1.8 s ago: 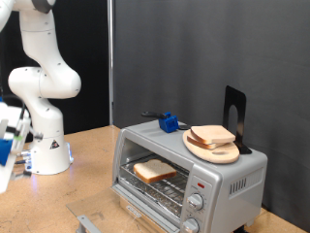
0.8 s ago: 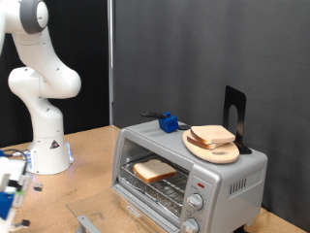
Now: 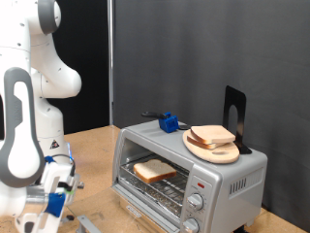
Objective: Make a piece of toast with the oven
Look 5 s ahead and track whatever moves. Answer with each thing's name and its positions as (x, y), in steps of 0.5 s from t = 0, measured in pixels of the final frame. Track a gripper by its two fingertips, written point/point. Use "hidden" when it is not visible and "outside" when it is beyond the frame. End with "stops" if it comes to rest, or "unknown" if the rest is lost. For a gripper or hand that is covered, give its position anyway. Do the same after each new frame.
glass oven door: (121, 219) (122, 209) (129, 193) (143, 180) (152, 175) stops
gripper: (72, 216)/(81, 189) (82, 188)/(83, 160) (96, 172)/(95, 143) (116, 155)/(115, 127) (122, 140)/(121, 112) (97, 141)/(98, 111) (95, 149)/(99, 119) (98, 168)/(104, 134) (98, 178)/(108, 144) (102, 202)/(119, 168) (115, 205)/(134, 172)

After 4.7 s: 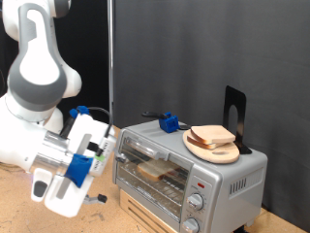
gripper: (106, 198)/(123, 164) (117, 202)/(134, 169) (127, 213)/(145, 178) outside/(162, 204) outside/(170, 219) outside/(188, 222) outside/(197, 224) outside/(198, 219) outside/(196, 216) outside/(194, 214) outside/(197, 219)

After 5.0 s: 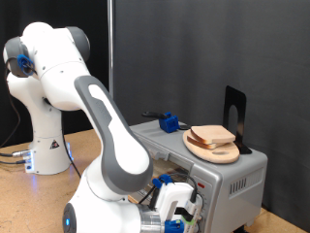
gripper: outside/(197, 219) outside/(194, 229) (193, 231)/(194, 228) (194, 231)/(194, 227) (194, 231)/(194, 226) (198, 227)/(197, 222) outside/(193, 231) outside outside/(191, 231) outside/(191, 224) outside/(192, 212)

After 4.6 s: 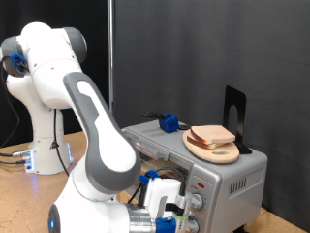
gripper: outside/(190, 223) outside/(192, 213) outside/(192, 212) outside/(191, 212) outside/(188, 208) outside/(189, 208) outside/(191, 212) outside/(197, 218) outside/(199, 227) (198, 231)/(199, 228) (199, 231)/(199, 227)

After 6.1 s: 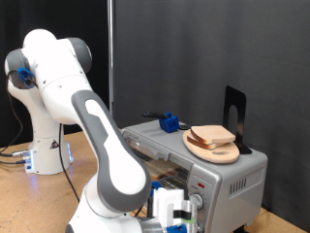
gripper: outside outside/(198, 225) outside/(188, 216) outside/(189, 217) outside/(186, 210) outside/(186, 213) outside/(187, 219) (188, 231)/(187, 224) (188, 230)/(188, 225) (189, 230)/(188, 225) (190, 231)/(189, 226)

